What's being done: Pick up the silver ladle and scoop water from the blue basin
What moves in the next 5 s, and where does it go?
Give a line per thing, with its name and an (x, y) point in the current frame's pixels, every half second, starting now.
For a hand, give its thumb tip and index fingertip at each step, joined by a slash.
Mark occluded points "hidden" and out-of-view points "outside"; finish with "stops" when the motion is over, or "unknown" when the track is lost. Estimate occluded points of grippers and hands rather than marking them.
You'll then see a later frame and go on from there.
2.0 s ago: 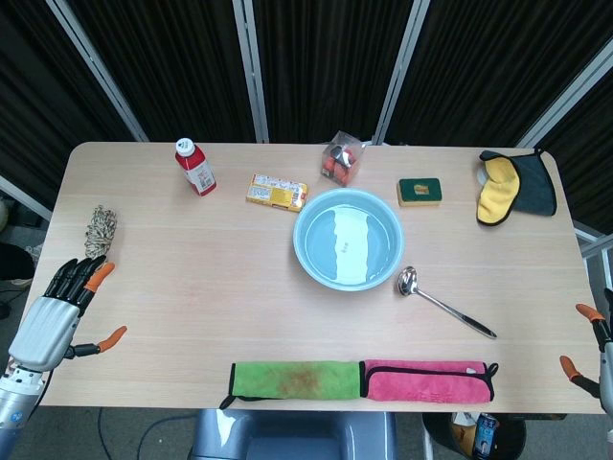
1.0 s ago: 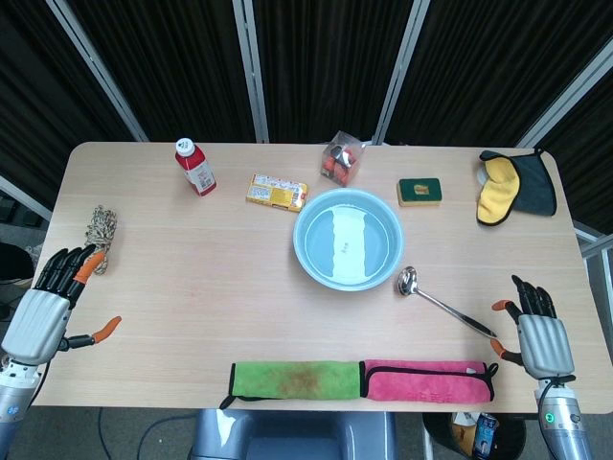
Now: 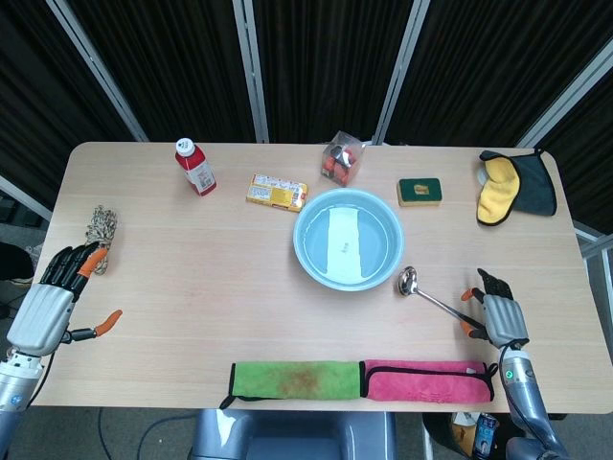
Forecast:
silver ladle: (443, 304) (443, 304) (443, 304) (443, 304) (443, 304) (447, 312) (452, 317) (460, 319) (485, 323) (510, 350) (514, 358)
left robot hand: (121, 311)/(105, 249) (116, 309)/(102, 247) (110, 306)/(94, 245) (108, 304)/(92, 243) (109, 304)/(93, 243) (109, 304)/(93, 243) (110, 306)/(94, 245) (109, 308)/(93, 246) (109, 310)/(93, 247) (113, 312)/(99, 250) (117, 316)/(102, 252)
right robot hand: (462, 322)/(463, 298) (450, 324)/(450, 301) (441, 323)/(440, 302) (443, 318)/(441, 303) (447, 316)/(446, 307) (451, 314)/(450, 310) (455, 314)/(454, 310) (468, 317)/(466, 312) (492, 325)/(490, 320) (518, 355)/(516, 349) (525, 365)/(523, 359)

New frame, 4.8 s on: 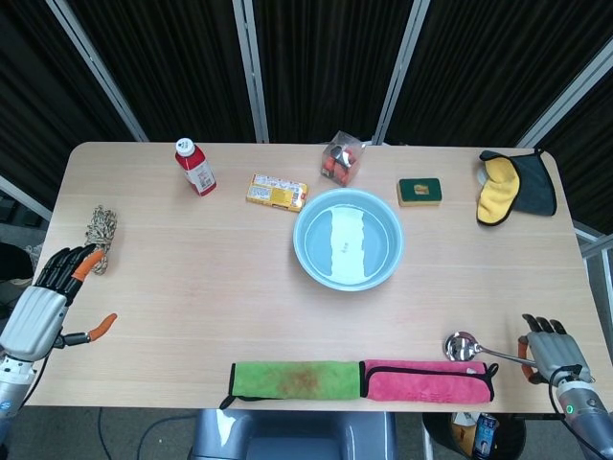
silver ladle: (513, 358) (516, 358) (524, 352) (526, 331) (504, 305) (475, 282) (449, 260) (418, 256) (395, 257) (386, 256) (375, 263)
left robot hand: (116, 314)/(102, 251) (117, 318)/(104, 253) (120, 320)/(108, 255) (125, 321)/(115, 258) (125, 319)/(114, 256) (125, 314)/(114, 253) (124, 311)/(111, 250) (122, 310)/(109, 248) (115, 308)/(104, 247) (110, 306)/(99, 245) (103, 305)/(91, 242)
right robot hand: (523, 364)/(521, 358) (529, 366)/(527, 360) (538, 358)/(536, 352) (541, 337)/(539, 330) (517, 312)/(515, 305) (487, 288)/(484, 281) (460, 264)/(458, 258) (428, 262)/(426, 255) (403, 262)/(401, 254) (392, 261)/(390, 254) (382, 265)/(380, 260)

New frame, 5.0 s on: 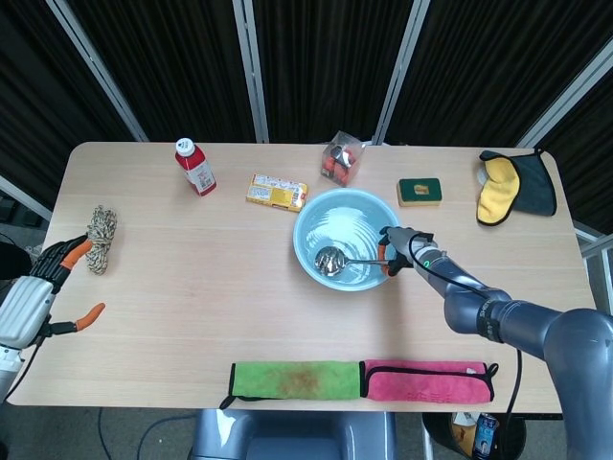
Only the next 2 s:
silver ladle: (375, 263) (374, 264) (383, 265) (392, 265) (403, 261)
left robot hand: (103, 305)/(91, 242) (98, 305)/(86, 242) (100, 310)/(90, 246) (104, 314)/(96, 249) (111, 316)/(103, 250)
right robot hand: (382, 265)/(380, 260) (381, 266)/(379, 261) (390, 268)/(388, 262) (400, 269)/(398, 263) (411, 265)/(409, 259)

